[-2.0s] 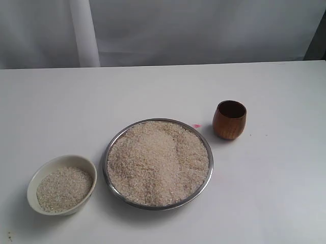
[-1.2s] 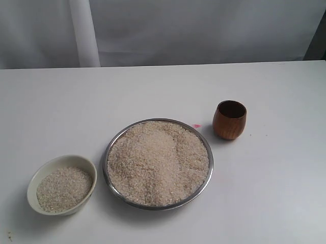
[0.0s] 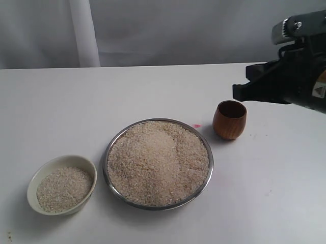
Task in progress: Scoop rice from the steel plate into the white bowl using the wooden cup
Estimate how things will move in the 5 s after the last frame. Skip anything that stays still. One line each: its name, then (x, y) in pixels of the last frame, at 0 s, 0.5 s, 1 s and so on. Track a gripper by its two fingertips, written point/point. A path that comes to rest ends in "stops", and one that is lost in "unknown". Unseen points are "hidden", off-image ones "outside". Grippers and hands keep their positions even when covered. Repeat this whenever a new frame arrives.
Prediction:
robot's right gripper: (251, 72)/(251, 72) (236, 104)/(236, 104) (241, 134)/(241, 134) (249, 144)/(249, 144) (241, 124)/(241, 124) (239, 128)/(241, 127) (220, 137)/(260, 124) (217, 131)/(258, 127) (213, 125)/(252, 119) (206, 124)/(244, 120) (207, 121)/(245, 117)

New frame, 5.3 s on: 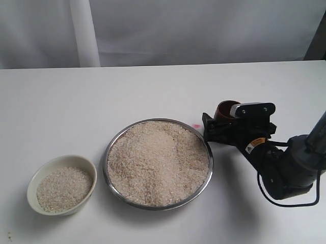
wooden cup: (230, 120) (230, 120) (230, 113) (231, 101) (235, 81) hidden (190, 105) (194, 118) (189, 127) (184, 136) (180, 141)
robot's right gripper: (205, 117)/(241, 112) (205, 117)/(241, 113) (210, 115)/(237, 111) (209, 115)/(237, 109) (219, 89)/(248, 70) (214, 85)/(228, 47) (194, 126)/(187, 90) (201, 136)/(185, 108) (202, 146)/(186, 119) (192, 148)/(175, 122) (189, 152)/(172, 125)

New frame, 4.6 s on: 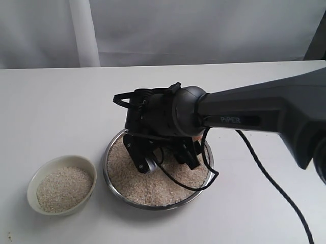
wooden cup: (183, 138) (179, 141) (174, 144) (169, 146) (163, 148) (160, 149) (157, 151) (157, 148) (147, 133) (143, 130) (121, 131)
robot's right gripper: (192, 149)/(175, 122) (186, 153)/(169, 126) (181, 158)/(164, 131) (174, 164)/(157, 136) (166, 169)/(151, 140) (162, 173)/(152, 142) (154, 177)/(148, 145) (149, 171)/(149, 139) (143, 153)/(149, 120) (139, 156)/(150, 123) (99, 134)/(111, 97)

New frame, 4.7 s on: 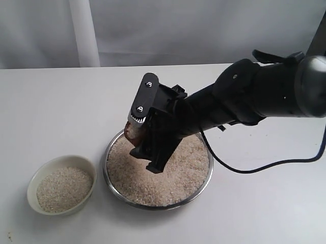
wooden cup: (142, 131) (107, 131) (71, 132) (56, 135) (59, 137) (58, 140) (54, 139) (50, 141) (46, 138) (40, 131) (36, 126)
robot's right gripper: (135, 154)/(146, 121) (71, 122)/(83, 81) (61, 145)/(62, 104) (65, 153)/(55, 116) (68, 149)/(51, 114) (67, 151)/(45, 123) (63, 151)/(38, 124) (57, 151)/(27, 128) (54, 144)/(21, 125) (49, 140)/(14, 123) (43, 132)/(7, 116)

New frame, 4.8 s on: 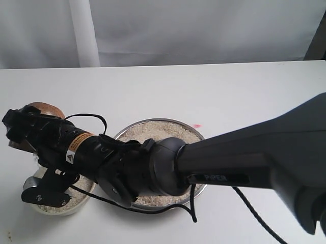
wooden cup: (37, 128) (34, 125) (32, 122) (38, 131) hidden hidden (183, 102) hidden hidden hidden hidden
robot's right gripper: (43, 133)/(8, 116) (42, 131)/(6, 115) (35, 125)/outside (47, 127)/(17, 104) (76, 139)/(70, 94) (167, 119)/(162, 84) (187, 127)/(173, 99) (185, 137)/(169, 111) (178, 144)/(162, 118) (163, 157)/(146, 130) (159, 162)/(142, 135)

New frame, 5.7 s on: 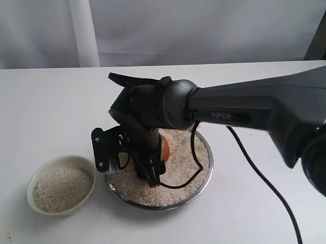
wooden cup: (151, 150) (148, 151) (146, 151) (145, 149) (134, 127) (128, 134) (112, 130) hidden (65, 137) (60, 137) (57, 137)
robot's right gripper: (151, 173)/(144, 141) (143, 175)/(142, 143) (137, 175)/(141, 144) (135, 169)/(139, 138) (130, 150)/(140, 116) (124, 165)/(135, 129) (96, 127)/(107, 90) (67, 140)/(63, 101) (70, 150)/(51, 118) (67, 148)/(42, 121) (63, 148)/(35, 123)

